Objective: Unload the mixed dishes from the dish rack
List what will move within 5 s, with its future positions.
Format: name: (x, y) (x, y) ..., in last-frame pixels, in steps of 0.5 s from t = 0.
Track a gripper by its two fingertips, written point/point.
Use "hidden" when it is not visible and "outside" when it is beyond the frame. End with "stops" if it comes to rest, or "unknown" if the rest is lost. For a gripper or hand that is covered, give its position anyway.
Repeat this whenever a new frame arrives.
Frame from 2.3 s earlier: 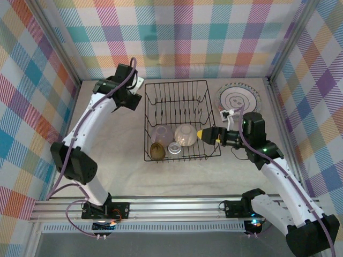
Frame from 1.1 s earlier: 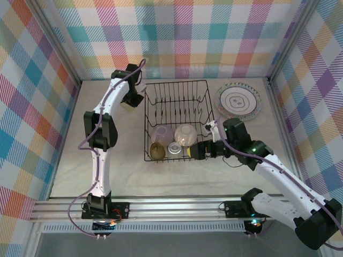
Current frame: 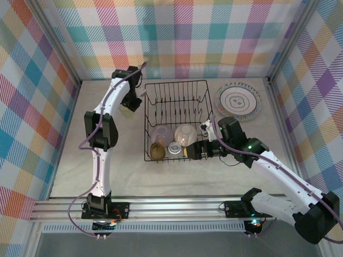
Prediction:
clear cup: (174, 149) (174, 149) hidden hidden hidden (174, 149) (174, 149) hidden (181, 140) (187, 131) (192, 130)
robot's left gripper: (131, 109)/(133, 110) (122, 101)/(137, 110) (99, 88)/(121, 92) (107, 120)/(126, 117) (123, 139)/(136, 140) (122, 141)/(134, 142) (122, 141)/(135, 141) (122, 141)/(134, 141) (128, 141)/(138, 138) (153, 139)/(161, 138) (177, 132)/(183, 130)
robot's right gripper: (185, 152)/(197, 148) (185, 151)/(197, 147) (185, 146)/(199, 142) (174, 151)/(191, 144) (169, 154)/(184, 146) (166, 151)/(180, 144) (166, 150)/(177, 145) (169, 146)/(178, 142) (182, 133)/(191, 131) (193, 124)/(200, 125) (199, 124)/(202, 128)

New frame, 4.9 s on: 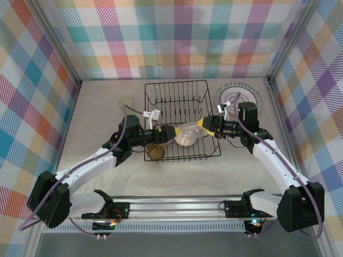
clear cup: (192, 130) (195, 131) (195, 130) (195, 130) (195, 130) hidden hidden hidden hidden hidden (114, 109)
robot's left gripper: (173, 133)/(180, 132) (187, 127)/(190, 125) (190, 128)/(191, 126) (191, 129)/(191, 129) (193, 130)/(193, 130) (174, 120)/(174, 120) (134, 118)/(135, 118) (118, 111)/(119, 111) (114, 107)/(114, 107) (113, 105)/(114, 105) (116, 108)/(116, 108)
robot's right gripper: (199, 124)/(202, 128) (200, 124)/(202, 128) (199, 122)/(200, 127) (199, 122)/(199, 126) (198, 121)/(199, 128) (200, 126)/(205, 127) (192, 134)/(198, 133) (186, 141)/(194, 139) (182, 149)/(192, 147) (179, 153)/(189, 150) (176, 155)/(187, 151)

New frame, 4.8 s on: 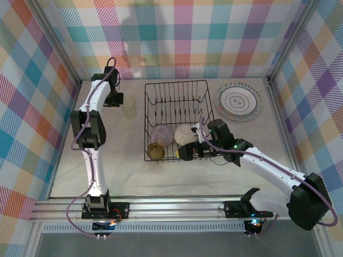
robot's left gripper: (115, 106)/(115, 106) (117, 108)/(117, 108) (114, 108)/(119, 107) (105, 102)/(117, 101) (107, 112)/(119, 108) (135, 147)/(145, 146) (141, 148)/(150, 147) (142, 151)/(150, 150) (142, 151)/(151, 149) (144, 150)/(149, 150) (145, 149)/(149, 149)
robot's right gripper: (177, 154)/(187, 150) (176, 155)/(187, 151) (176, 155)/(187, 151) (175, 154)/(187, 150) (166, 151)/(180, 145) (158, 149)/(172, 143) (157, 148)/(170, 142) (165, 144)/(177, 140) (170, 142)/(182, 138) (164, 145)/(178, 140) (157, 144)/(172, 136)

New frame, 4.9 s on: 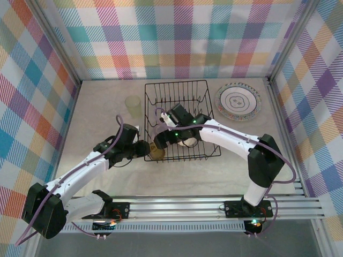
amber cup: (156, 151) (156, 151) (156, 151) (156, 151) (155, 151) (156, 150) (165, 143) (175, 134) (188, 128) (191, 129) (191, 131)
robot's left gripper: (145, 149)/(149, 149) (135, 147)/(141, 145) (131, 147)/(138, 146) (130, 147)/(137, 146) (130, 148)/(137, 147) (129, 149)/(136, 147) (126, 150)/(141, 148) (137, 148)/(151, 148) (158, 141)/(167, 140) (177, 139)/(182, 138) (185, 135)/(188, 135)
robot's right gripper: (158, 144)/(173, 136) (154, 146)/(168, 137) (151, 151)/(165, 141) (149, 154)/(162, 143) (149, 154)/(162, 142) (151, 150)/(160, 143) (153, 148)/(161, 142) (165, 135)/(173, 131) (193, 120)/(199, 122) (194, 123)/(197, 128) (194, 126)/(196, 130)

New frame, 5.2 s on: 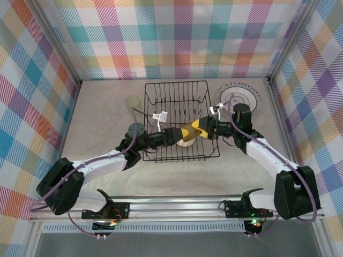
amber cup: (191, 131) (190, 130) (189, 129) (188, 128) (153, 121) hidden hidden hidden (127, 120) stops
robot's left gripper: (186, 133)/(188, 132) (188, 133)/(189, 132) (192, 133)/(192, 133) (188, 130)/(188, 130) (156, 123)/(156, 123) (136, 131)/(136, 132) (131, 135)/(131, 135) (131, 130)/(131, 130) (131, 125)/(131, 125) (131, 123)/(131, 123) (131, 122)/(132, 122)
robot's right gripper: (193, 125)/(195, 130) (193, 124)/(194, 129) (194, 123)/(195, 131) (201, 127)/(205, 127) (199, 131)/(206, 129) (191, 137)/(198, 135) (188, 141)/(196, 136) (182, 147)/(190, 141) (179, 150)/(188, 143) (178, 152)/(188, 144) (178, 153)/(187, 145)

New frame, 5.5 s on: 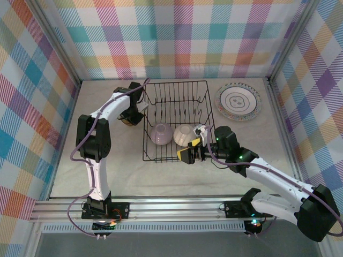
cream bowl: (185, 135) (185, 135) (186, 135) (186, 135) (186, 135) (186, 135) (188, 134) (193, 131) (198, 129) stops
robot's left gripper: (132, 122)/(133, 123) (131, 120)/(135, 122) (119, 110)/(136, 119) (114, 113)/(134, 114) (136, 142)/(155, 142) (132, 150)/(151, 148) (133, 150)/(152, 148) (134, 152)/(150, 150) (134, 152)/(151, 150) (135, 151)/(152, 150) (137, 151)/(151, 150)
robot's right gripper: (178, 153)/(188, 145) (178, 153)/(188, 145) (178, 153)/(189, 144) (177, 146)/(190, 139) (169, 134)/(178, 133) (167, 134)/(175, 134) (170, 136)/(179, 135) (177, 130)/(186, 130) (187, 127)/(196, 128) (174, 126)/(186, 124) (167, 131)/(179, 129)

